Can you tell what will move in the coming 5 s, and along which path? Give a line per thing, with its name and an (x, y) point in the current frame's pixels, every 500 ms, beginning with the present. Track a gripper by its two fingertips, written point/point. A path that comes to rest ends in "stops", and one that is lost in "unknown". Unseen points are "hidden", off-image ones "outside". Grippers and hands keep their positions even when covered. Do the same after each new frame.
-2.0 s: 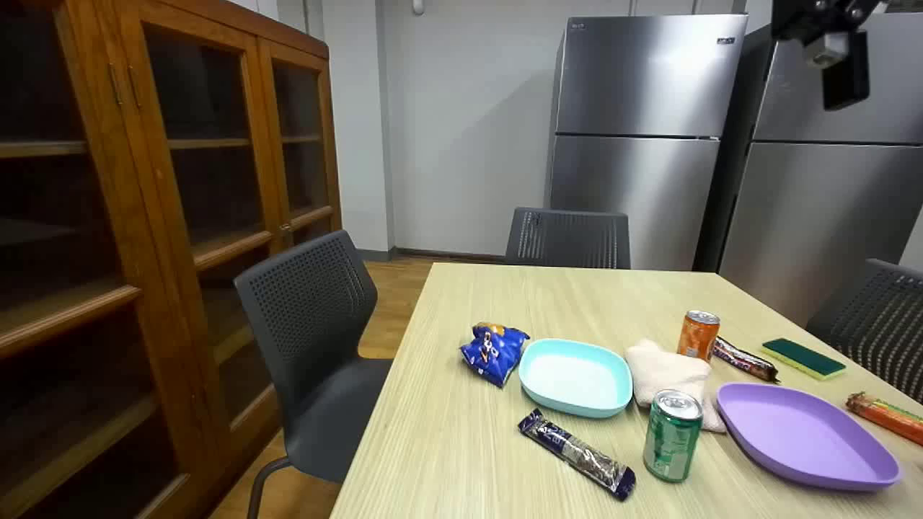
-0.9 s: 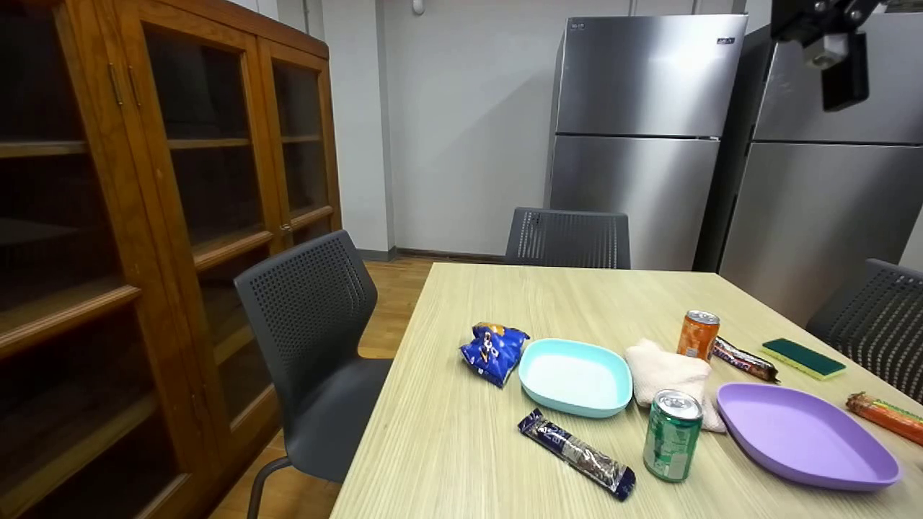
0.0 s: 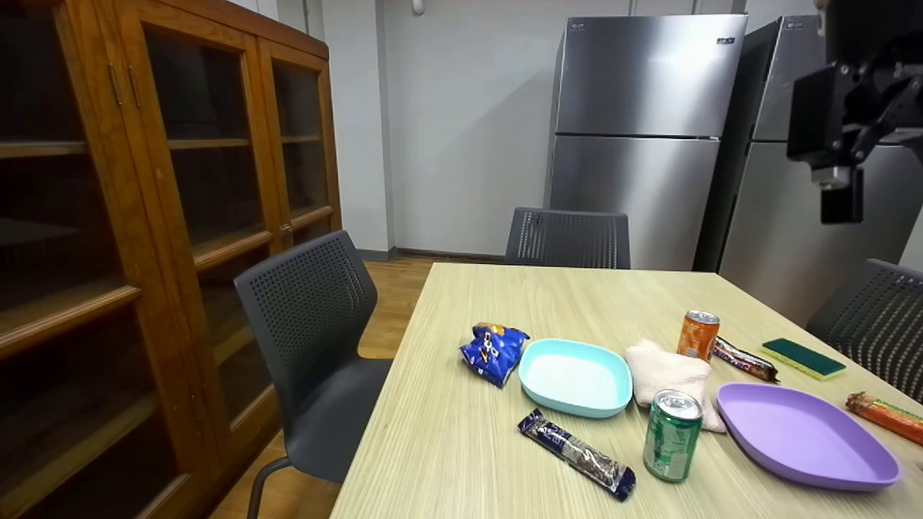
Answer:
gripper: outside/(848, 222) (848, 262)/(781, 275) (809, 301)/(747, 315) (806, 299)/(745, 313) (789, 315)/(730, 330) (747, 345)/(690, 363) (723, 373)/(668, 390) (714, 392)/(661, 409) (709, 404)/(656, 421) (702, 413)/(652, 430) (692, 421)/(658, 433)

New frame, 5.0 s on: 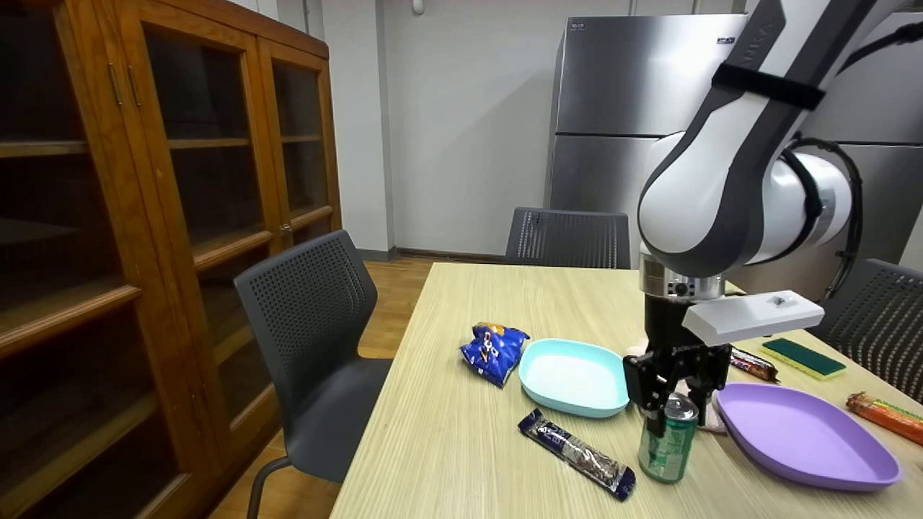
green soda can: (668, 438) (660, 426) (636, 375) (611, 346) (597, 355) (592, 367) stops
gripper: (692, 421)/(658, 433) (683, 411)/(650, 423) (661, 357)/(628, 367) (632, 332)/(602, 339) (616, 344)/(588, 351) (611, 355)/(583, 363) (613, 358)/(585, 367) (618, 348)/(577, 359) (618, 319)/(575, 330) (657, 293)/(614, 303) (709, 294)/(662, 302)

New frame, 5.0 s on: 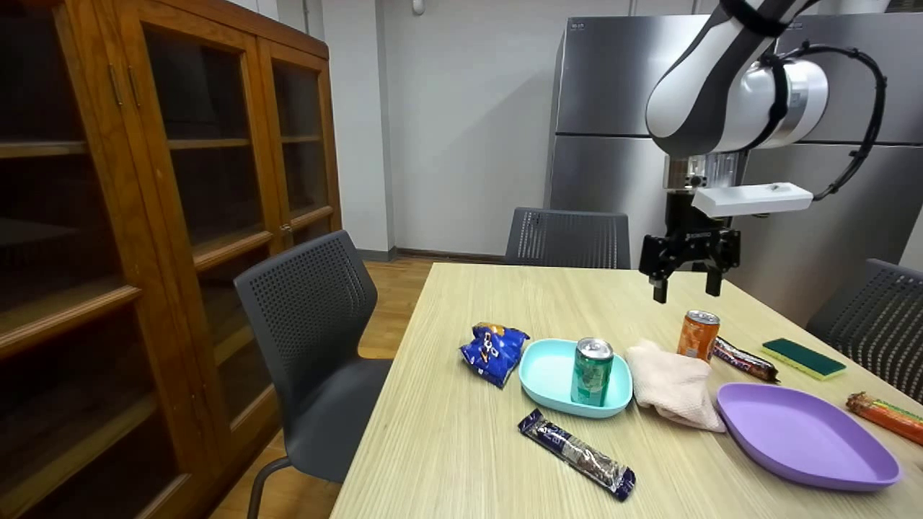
gripper: (709, 294)/(662, 302) (753, 302)/(703, 308) (763, 311)/(711, 316) (762, 311)/(711, 316) (761, 310)/(710, 315) (750, 298)/(701, 300) (734, 307)/(689, 310) (727, 315)/(683, 318) (724, 322)/(681, 326) (723, 326)/(682, 329) (716, 330)/(689, 332)

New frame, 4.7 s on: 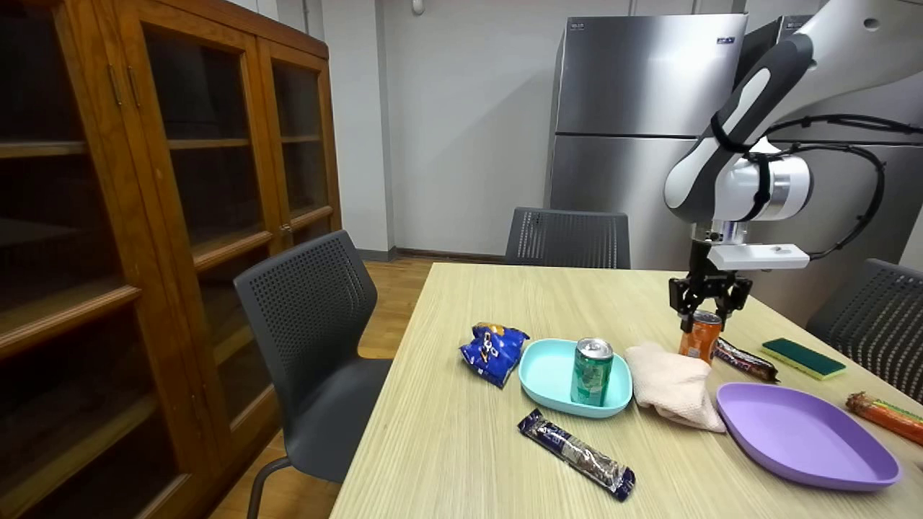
orange soda can: (699, 339) (702, 322) (700, 303) (677, 288) (640, 300) (616, 320) (609, 337) (604, 342) stops
gripper: (717, 330)/(687, 332) (716, 326)/(689, 329) (721, 286)/(696, 289) (691, 276)/(668, 279) (653, 288)/(630, 290) (631, 307)/(606, 309) (624, 325)/(597, 326) (618, 332)/(590, 332) stops

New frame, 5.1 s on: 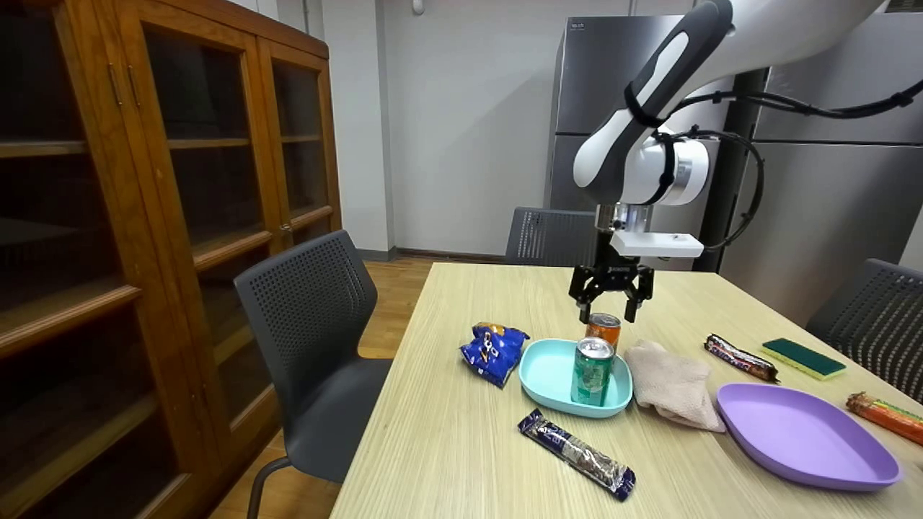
gripper: (626, 321)/(586, 324) (639, 282)/(599, 285) (672, 253)/(630, 256) (714, 253)/(670, 257) (725, 255)/(681, 261) (725, 255)/(681, 261) (725, 255)/(681, 261) (725, 255)/(681, 261) (740, 272)/(699, 280) (763, 299)/(726, 309) (762, 323)/(725, 333)

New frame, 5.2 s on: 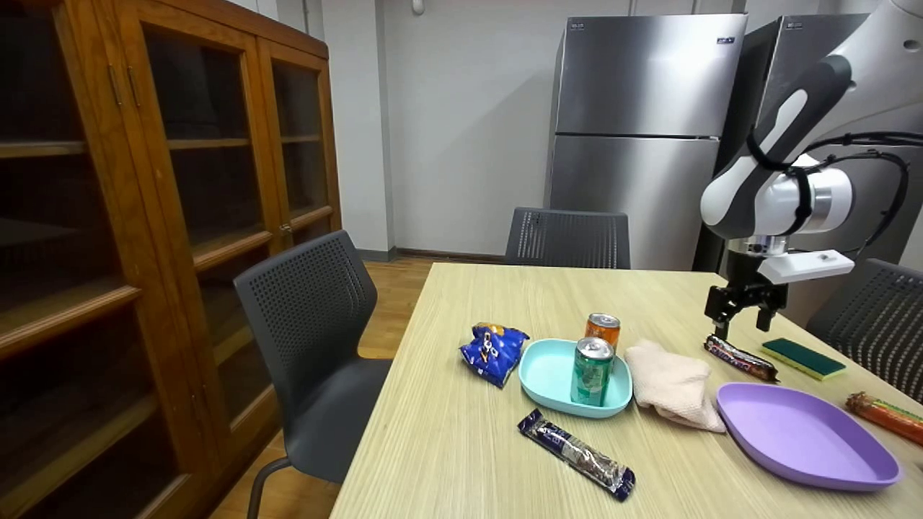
brown wrapped candy bar: (741, 359) (741, 359) (741, 359) (740, 352) (739, 345) (739, 331) (746, 307) (746, 315) (739, 337) (753, 372) (781, 399)
gripper: (760, 330)/(724, 339) (758, 342)/(723, 351) (757, 348)/(721, 357) (747, 353)/(728, 358) (738, 353)/(735, 354) (735, 329)/(735, 329) (744, 302)/(743, 302) (748, 308)/(748, 308) (737, 331)/(737, 331) (749, 364)/(748, 364) (781, 392)/(780, 392)

